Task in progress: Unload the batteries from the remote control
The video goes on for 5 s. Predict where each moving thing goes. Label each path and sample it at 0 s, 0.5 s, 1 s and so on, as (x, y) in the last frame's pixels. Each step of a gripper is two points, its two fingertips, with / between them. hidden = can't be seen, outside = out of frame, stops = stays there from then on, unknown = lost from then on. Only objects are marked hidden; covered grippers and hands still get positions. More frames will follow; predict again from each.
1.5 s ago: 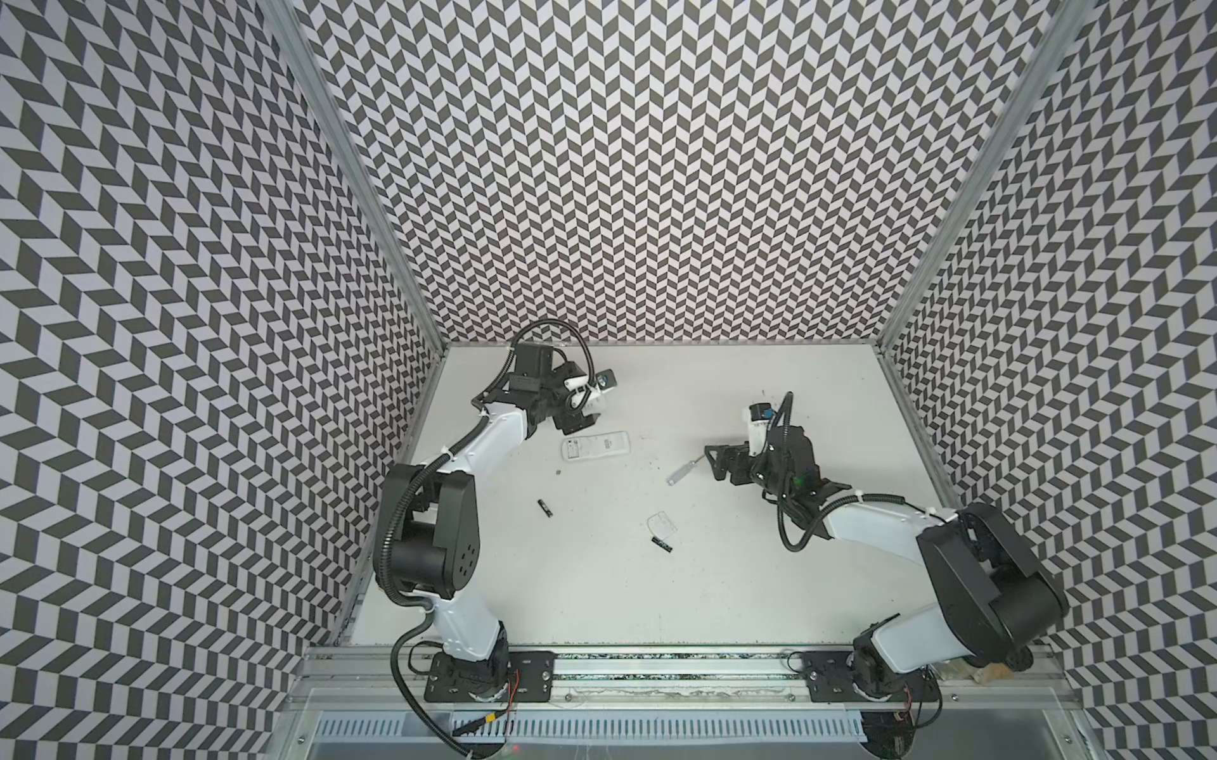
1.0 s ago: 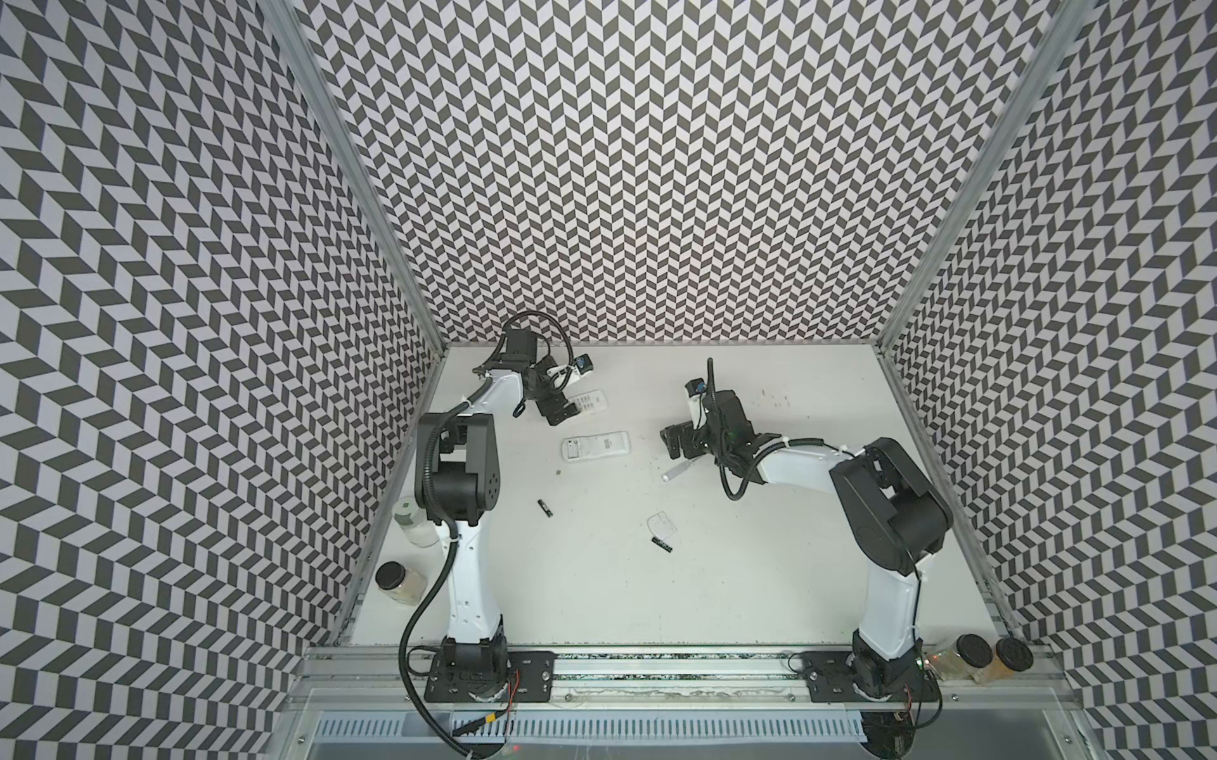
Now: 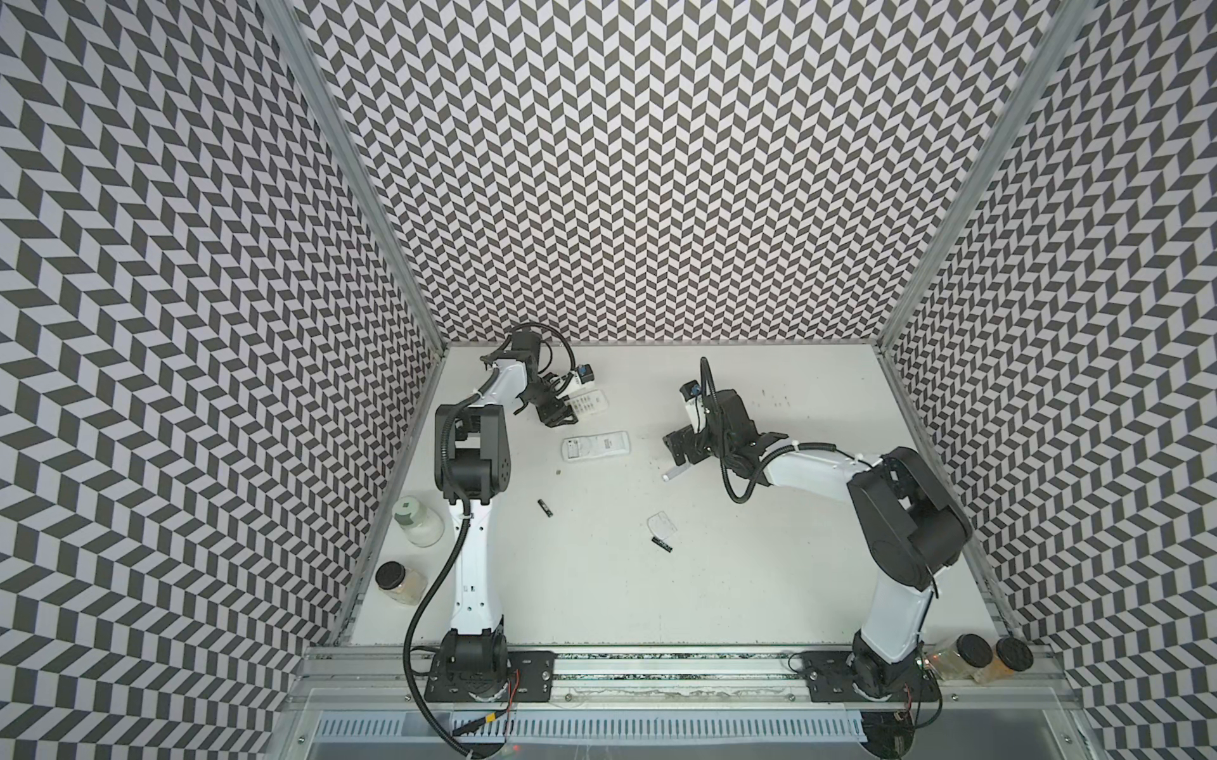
white remote with yellow batteries: (578, 405) (594, 392) (609, 379) (635, 420) (648, 443) (653, 450) (656, 454) (657, 456) (651, 451) (644, 443) (647, 439)
robot's left gripper: (568, 401)/(576, 420) (570, 401)/(577, 417) (592, 371)/(599, 391) (625, 414)/(628, 437) (636, 436)/(637, 460) (638, 440)/(640, 463) (644, 445)/(645, 469) (643, 447)/(644, 473) (636, 403)/(636, 441) (634, 399)/(633, 435) (642, 416)/(640, 443)
robot's right gripper: (665, 439)/(702, 420) (691, 430)/(732, 405) (725, 405)/(774, 371) (728, 435)/(763, 391) (713, 467)/(727, 421) (690, 484)/(693, 441) (672, 472)/(671, 449) (673, 465)/(673, 457) (668, 466)/(670, 457) stops

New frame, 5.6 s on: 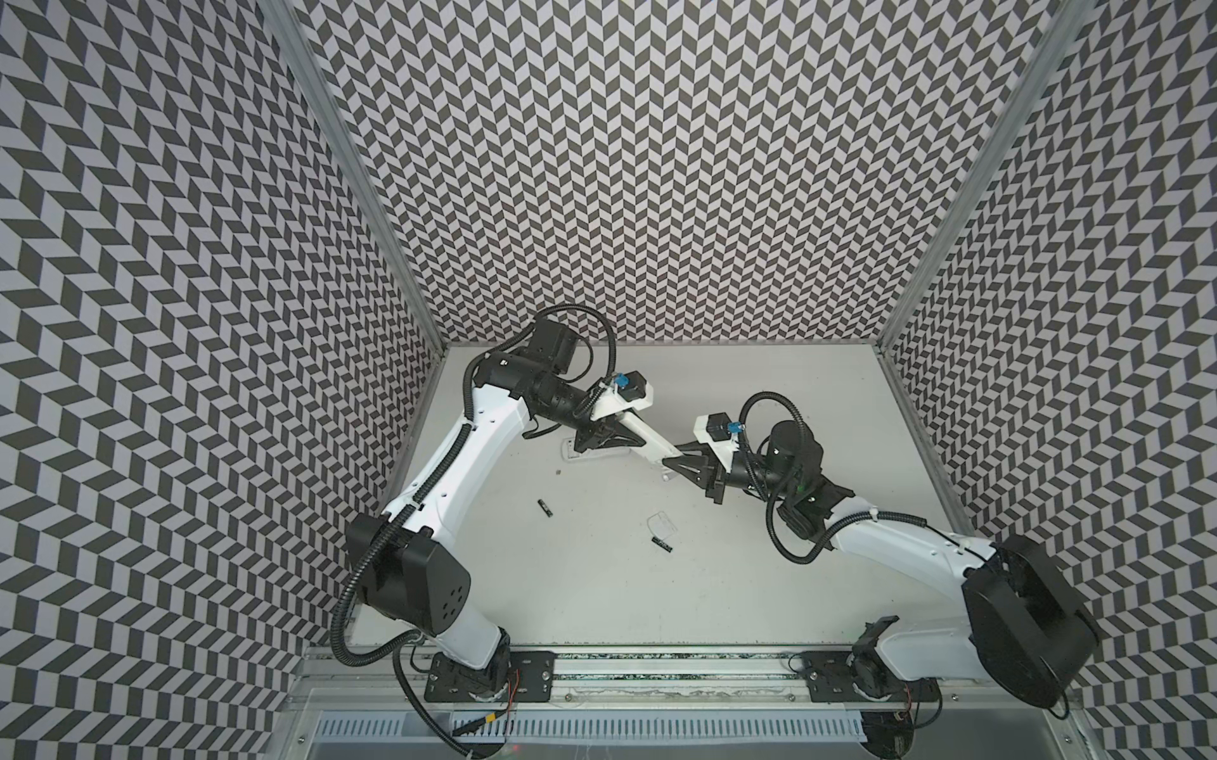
white remote with yellow batteries: (648, 437) (656, 439) (652, 437) (640, 430) (627, 424) stops
white battery cover: (669, 452) (679, 452) (675, 448) (663, 437) (652, 426) stops
robot's left gripper: (645, 427)/(644, 441) (647, 429)/(647, 437) (644, 431)/(646, 436) (604, 422)/(607, 423) (607, 415)/(610, 416) stops
robot's right gripper: (663, 459)/(665, 451) (661, 466)/(670, 437) (685, 453)/(711, 423) (672, 442)/(696, 432) (644, 424)/(661, 418) (637, 417)/(645, 415) (642, 421)/(647, 420) (644, 425)/(649, 423) (645, 426)/(650, 424) (647, 433)/(653, 431) (639, 445)/(642, 444)

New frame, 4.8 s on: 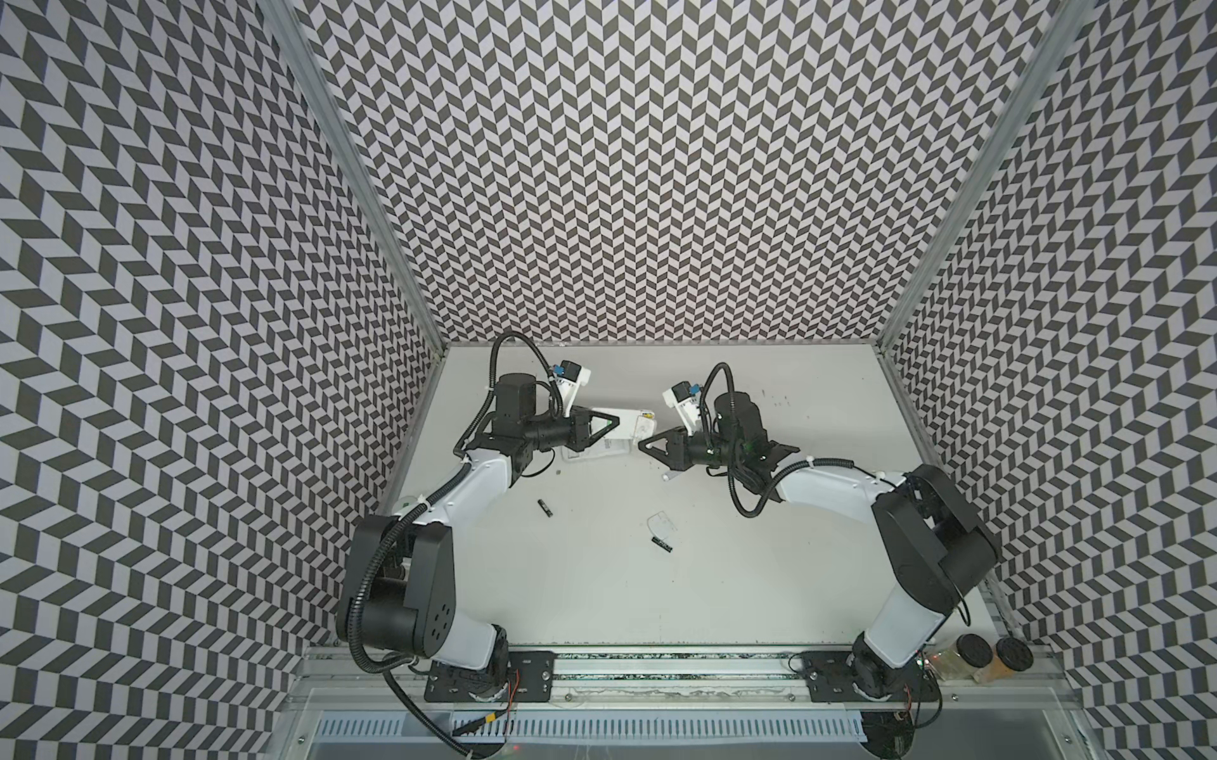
white remote with yellow batteries: (626, 424) (626, 424) (629, 441) (625, 471) (621, 479) (626, 481) stops
white battery cover: (646, 429) (650, 426) (727, 420) (758, 455) (756, 463) (749, 460) hidden hidden (749, 460) hidden hidden
robot's left gripper: (613, 418)/(617, 419) (614, 417)/(618, 418) (625, 439)/(628, 440) (618, 468)/(623, 469) (614, 474)/(622, 475) (607, 475)/(622, 475) (591, 470)/(615, 467) (567, 432)/(598, 433) (540, 412)/(578, 416) stops
robot's right gripper: (640, 444)/(643, 443) (646, 440)/(648, 439) (726, 429)/(730, 428) (770, 453)/(775, 452) (776, 465)/(785, 463) (764, 469)/(779, 465) (728, 466)/(745, 462) (690, 457)/(711, 450) (671, 456)/(693, 443) (686, 480)/(707, 464) (705, 484)/(725, 474)

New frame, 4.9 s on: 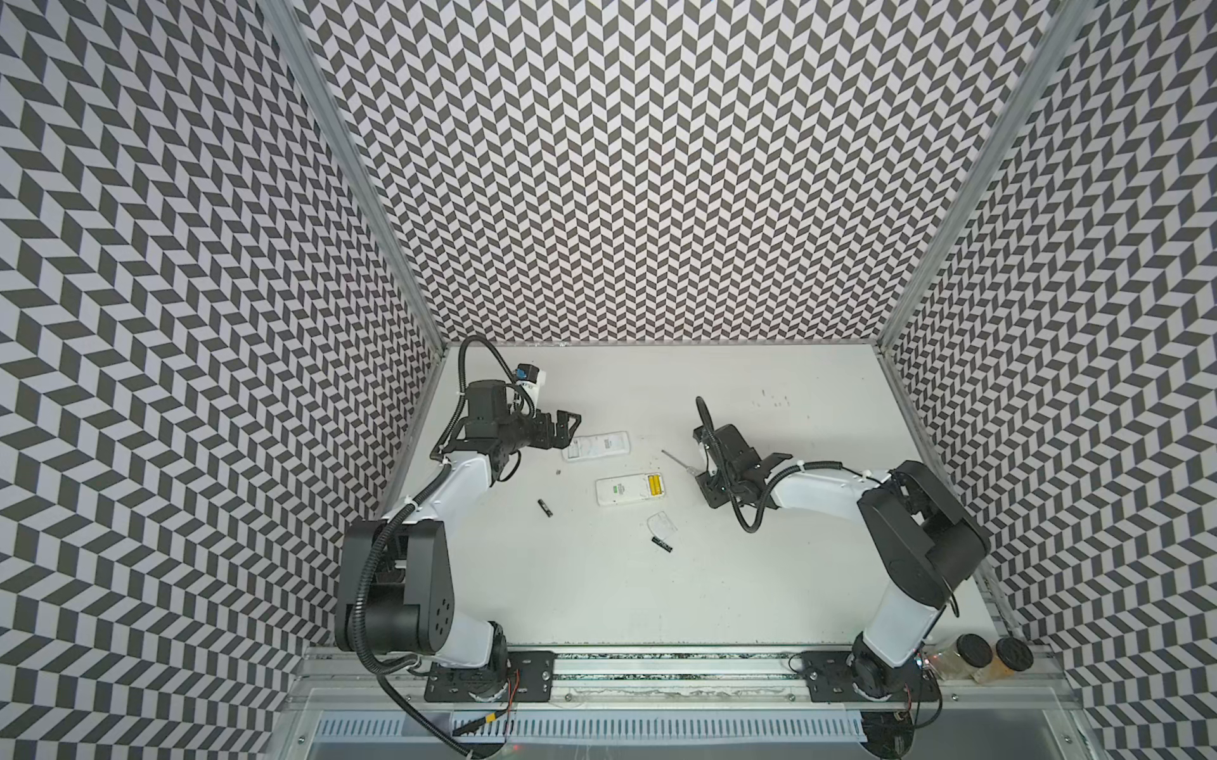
clear-handled screwdriver: (688, 467) (685, 469) (688, 464) (675, 429) (667, 433) (660, 437) (660, 448) (655, 446) (644, 427) (640, 414) (645, 412)
robot's left gripper: (541, 412)/(579, 418) (542, 407)/(580, 414) (556, 398)/(589, 415) (572, 351)/(597, 382) (609, 381)/(621, 411) (635, 418)/(638, 439) (642, 438)/(642, 440) (632, 425)/(632, 426) (610, 400)/(610, 401) (606, 394)/(606, 395) (616, 397)/(616, 397)
robot's right gripper: (703, 486)/(724, 475) (699, 482)/(712, 475) (698, 484)/(703, 480) (691, 455)/(696, 450) (686, 457)/(690, 450) (680, 463)/(683, 455) (671, 469)/(674, 461) (687, 467)/(697, 450) (719, 433)/(743, 412) (692, 414)/(696, 406) (660, 412)/(656, 404)

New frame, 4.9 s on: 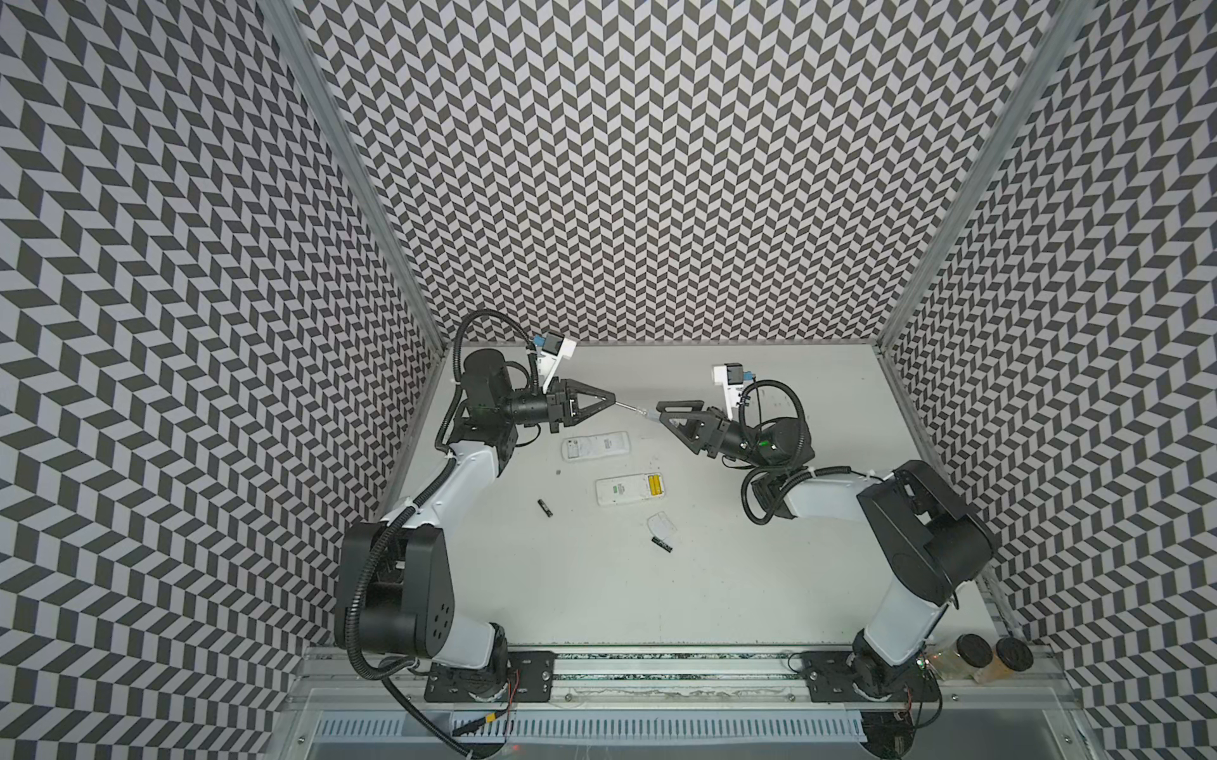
white remote with yellow batteries: (629, 488) (629, 488) (629, 488) (629, 488) (629, 488) (629, 488) (629, 488) (629, 489) (619, 500) (608, 520) (608, 531)
clear-handled screwdriver: (645, 412) (647, 414) (648, 414) (671, 412) (708, 409) (734, 417) (742, 432) (743, 439) (732, 449) (690, 483) (668, 522)
robot's left gripper: (614, 396)/(615, 397) (619, 398)/(619, 399) (619, 398)/(619, 399) (611, 396)/(613, 404) (610, 392)/(622, 416) (630, 432)/(646, 472) (629, 460)/(641, 500) (630, 475)/(637, 506) (620, 495)/(624, 517) (605, 507)/(607, 531) (610, 520)/(610, 544)
robot's right gripper: (662, 413)/(659, 405) (651, 413)/(647, 408) (642, 414)/(639, 411) (662, 419)/(661, 417) (715, 414)/(717, 411) (740, 423)/(745, 418) (745, 440)/(750, 436) (746, 446)/(751, 441) (737, 451)/(743, 446) (687, 497)/(690, 490) (662, 527)/(663, 519)

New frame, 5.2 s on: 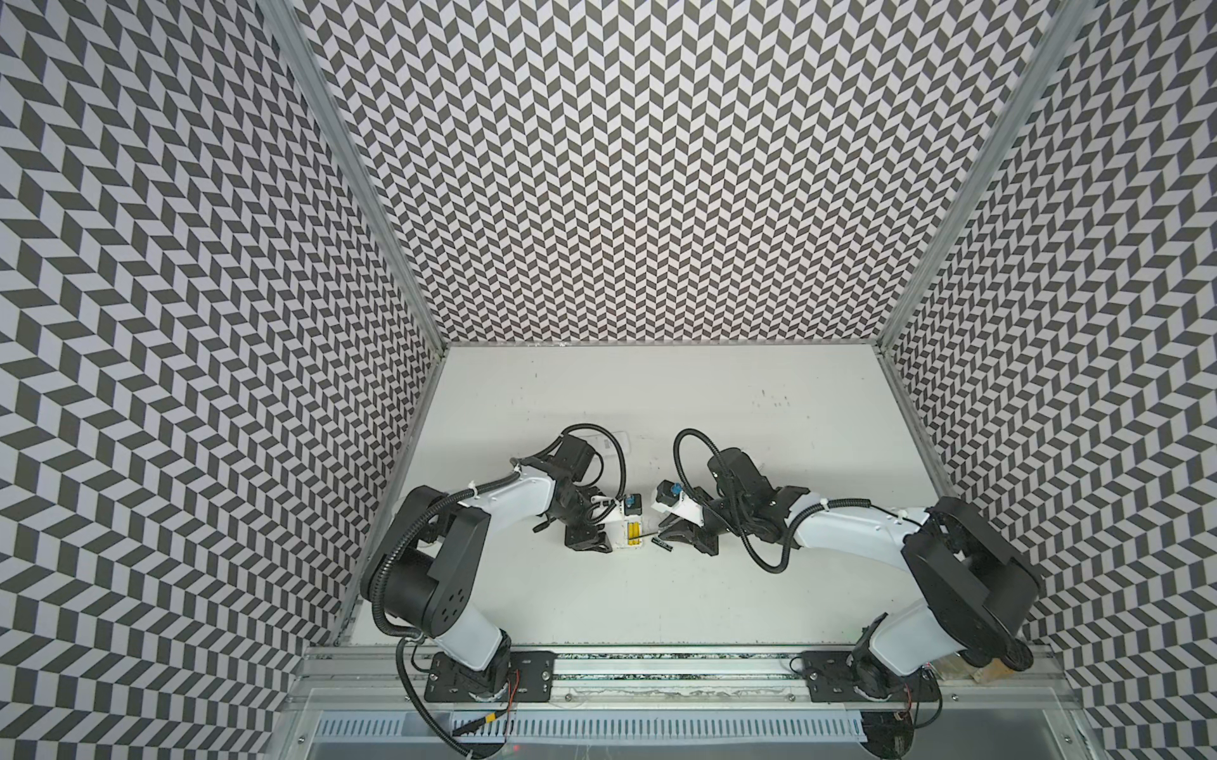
clear-handled screwdriver: (666, 534) (664, 534) (664, 534) (664, 534) (663, 534) (662, 537) (662, 543) (662, 544) (664, 532) (673, 503) (692, 488)
robot's left gripper: (609, 524)/(609, 548) (610, 524)/(609, 548) (610, 523)/(609, 548) (610, 523)/(609, 548) (610, 523)/(609, 548) (610, 523)/(609, 547) (610, 523)/(609, 547) (609, 523)/(609, 547) (611, 513)/(611, 537) (611, 515)/(612, 541) (630, 494)/(632, 539)
robot's right gripper: (661, 536)/(661, 528) (657, 537)/(658, 529) (658, 538)/(658, 530) (658, 539)/(659, 531) (657, 539)/(658, 531) (656, 542)/(657, 534) (654, 545)/(657, 536) (656, 545)/(659, 537) (655, 530)/(659, 521) (665, 497)/(670, 489) (687, 489)/(693, 482)

